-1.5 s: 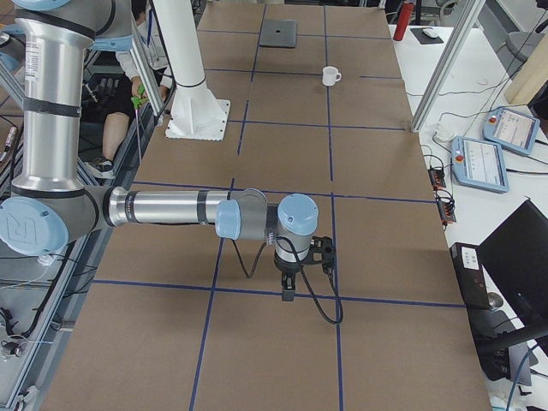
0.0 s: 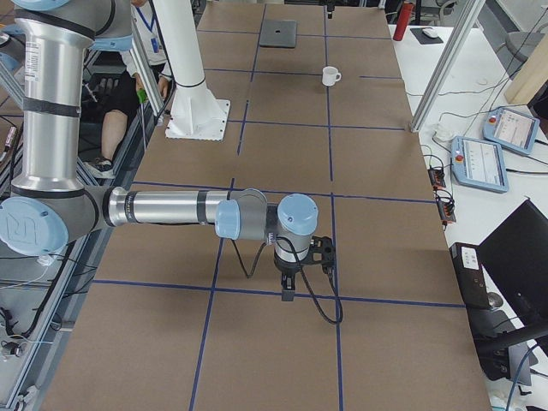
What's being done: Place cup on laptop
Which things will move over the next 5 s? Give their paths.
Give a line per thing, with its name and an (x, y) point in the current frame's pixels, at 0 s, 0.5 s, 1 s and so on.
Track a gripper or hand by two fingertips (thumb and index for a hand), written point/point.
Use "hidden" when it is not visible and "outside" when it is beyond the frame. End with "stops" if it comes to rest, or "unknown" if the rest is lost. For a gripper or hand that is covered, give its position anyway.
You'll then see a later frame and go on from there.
white mug: (330, 76) (330, 76) (330, 76) (330, 76) (332, 74) (333, 72) (324, 36) (311, 13) (295, 14) (282, 17) (280, 21)
green-handled reacher stick: (143, 118) hidden hidden hidden hidden hidden hidden hidden hidden (146, 91) (138, 94)
right gripper: (330, 19)/(330, 15) (338, 46)/(338, 42) (345, 72)/(346, 67) (339, 81)/(339, 77) (341, 78)/(341, 75) (342, 76)/(342, 74) (332, 41)/(332, 39) (319, 18)/(319, 15) (302, 19)/(302, 17) (289, 20)/(289, 18) (287, 25)/(287, 23)
human hand on the left: (142, 86)/(140, 92) outside outside outside outside outside outside outside outside (134, 67)/(135, 79) outside
human hand on the right: (160, 91)/(164, 97) (158, 84)/(162, 90) (157, 78)/(160, 84) (156, 75)/(159, 84) (158, 77)/(161, 84) (159, 80)/(162, 85) (158, 77)/(160, 83) stops

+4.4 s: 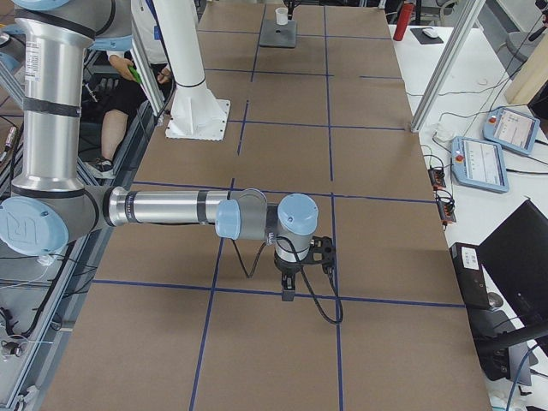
green-handled reacher stick: (147, 91) (139, 94) (134, 96) stops

